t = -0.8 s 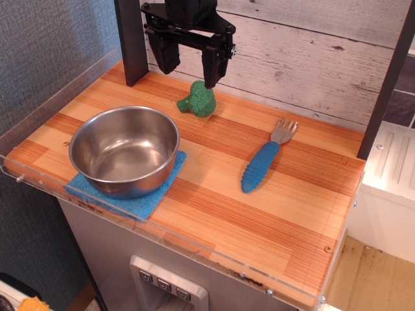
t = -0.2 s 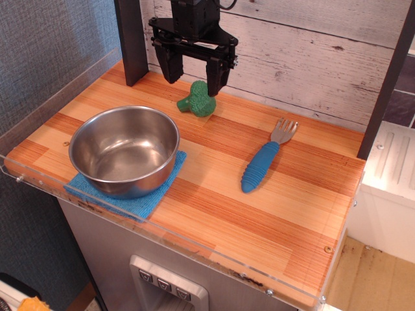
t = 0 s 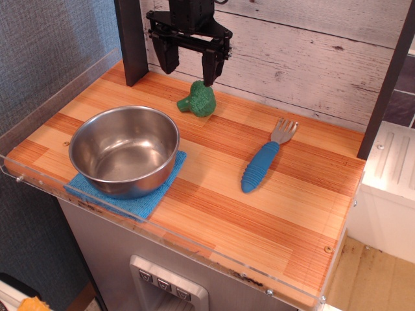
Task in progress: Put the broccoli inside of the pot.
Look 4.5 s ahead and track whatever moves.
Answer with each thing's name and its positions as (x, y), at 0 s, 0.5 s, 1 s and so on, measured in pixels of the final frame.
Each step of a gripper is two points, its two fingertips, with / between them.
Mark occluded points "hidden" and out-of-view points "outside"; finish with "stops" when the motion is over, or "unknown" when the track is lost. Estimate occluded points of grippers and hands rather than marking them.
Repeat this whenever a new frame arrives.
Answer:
green toy broccoli: (198, 100) (198, 100) (198, 100) (201, 96) (200, 95) (200, 73) (181, 70) (132, 98) (124, 139) (113, 161)
black robot gripper: (169, 71)/(209, 84) (173, 81)/(211, 94) (178, 99)/(215, 110) (183, 101)/(216, 110) (185, 100)/(215, 110) (185, 80)/(216, 88) (165, 77)/(196, 86) (114, 102)/(145, 113) (98, 125)/(133, 141) (100, 112)/(141, 132)

